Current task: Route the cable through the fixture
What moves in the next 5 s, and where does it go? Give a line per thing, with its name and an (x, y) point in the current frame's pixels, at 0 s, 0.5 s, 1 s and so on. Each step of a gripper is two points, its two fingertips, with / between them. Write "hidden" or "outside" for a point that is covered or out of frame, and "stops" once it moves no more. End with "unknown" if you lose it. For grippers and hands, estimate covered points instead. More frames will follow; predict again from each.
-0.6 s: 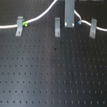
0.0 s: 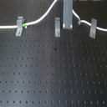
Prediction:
white cable: (54, 17) (55, 18) (55, 19) (54, 19) (54, 19) (53, 20) (53, 22) (53, 21) (53, 22) (53, 23) (53, 24)
robot gripper: outside outside (66, 11)/(67, 8) (57, 11)/(57, 8) (55, 12)/(55, 9) (52, 15)/(53, 12) (51, 18)/(51, 15) (50, 18)/(50, 15) (49, 21)/(49, 18) (49, 23)/(49, 20) (48, 24)/(48, 21)

